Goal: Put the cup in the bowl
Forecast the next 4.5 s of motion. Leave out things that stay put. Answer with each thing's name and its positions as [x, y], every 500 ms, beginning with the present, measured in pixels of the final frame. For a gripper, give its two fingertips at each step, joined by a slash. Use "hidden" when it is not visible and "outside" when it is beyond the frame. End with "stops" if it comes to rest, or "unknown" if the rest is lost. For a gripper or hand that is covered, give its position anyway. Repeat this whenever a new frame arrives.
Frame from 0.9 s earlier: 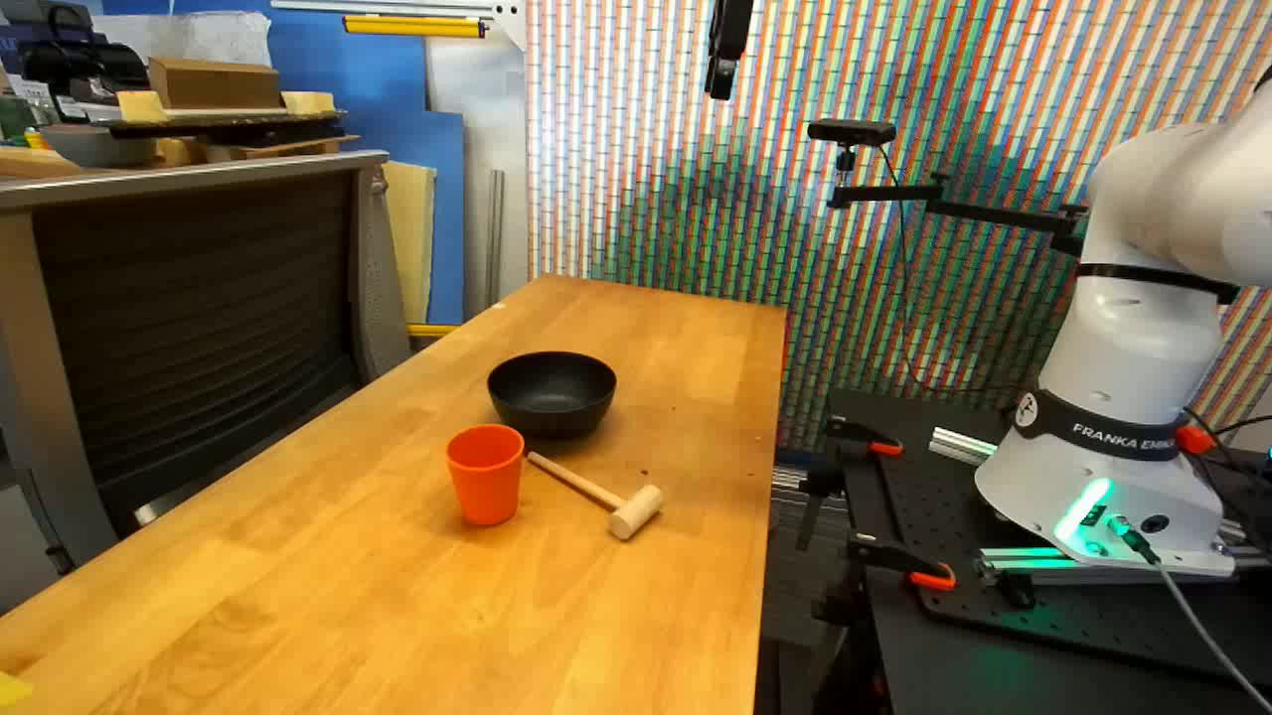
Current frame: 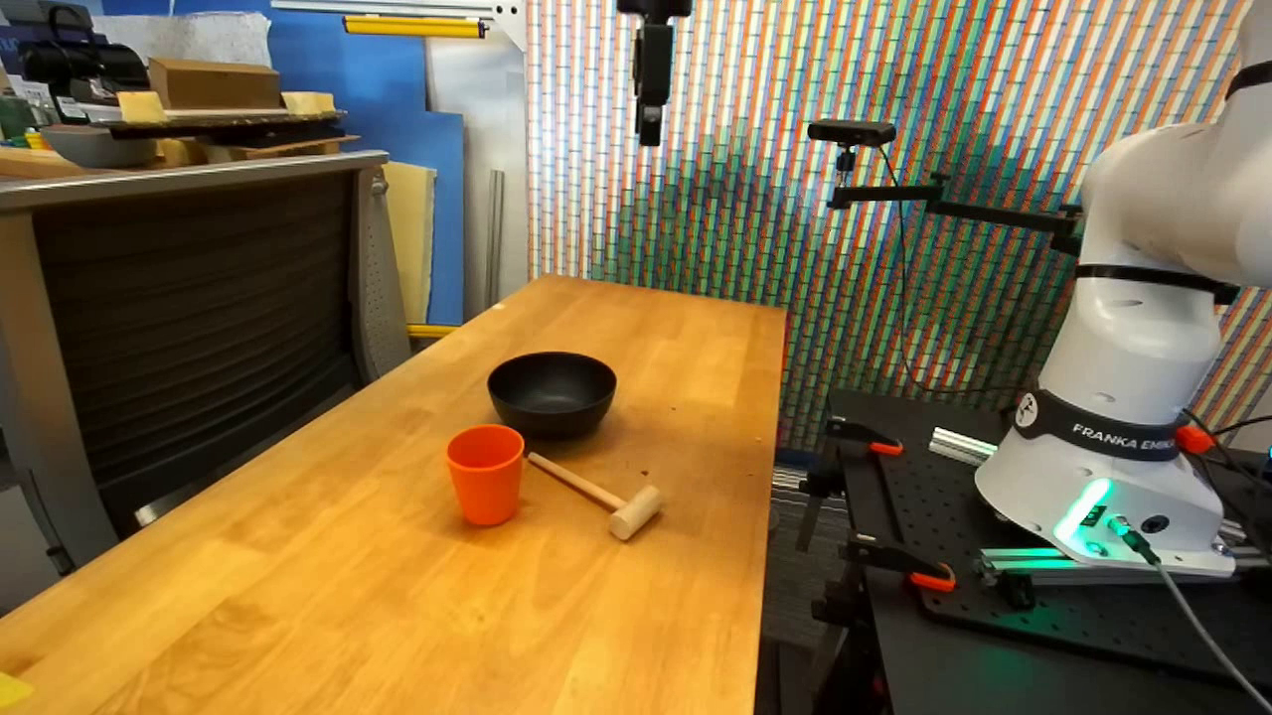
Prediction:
orange plastic cup: [485, 475] [485, 475] [485, 475] [485, 475] [486, 475] [491, 462] [508, 368] [539, 313] [559, 357] [562, 385]
gripper: [642, 134]/[648, 147] [534, 229]/[537, 251] [497, 344]/[500, 368] [491, 395]/[496, 421] [505, 428]/[510, 449] [499, 436]/[500, 440] [496, 336]/[496, 337] [556, 277]/[556, 278] [571, 342]/[570, 343] [557, 335]/[551, 348]

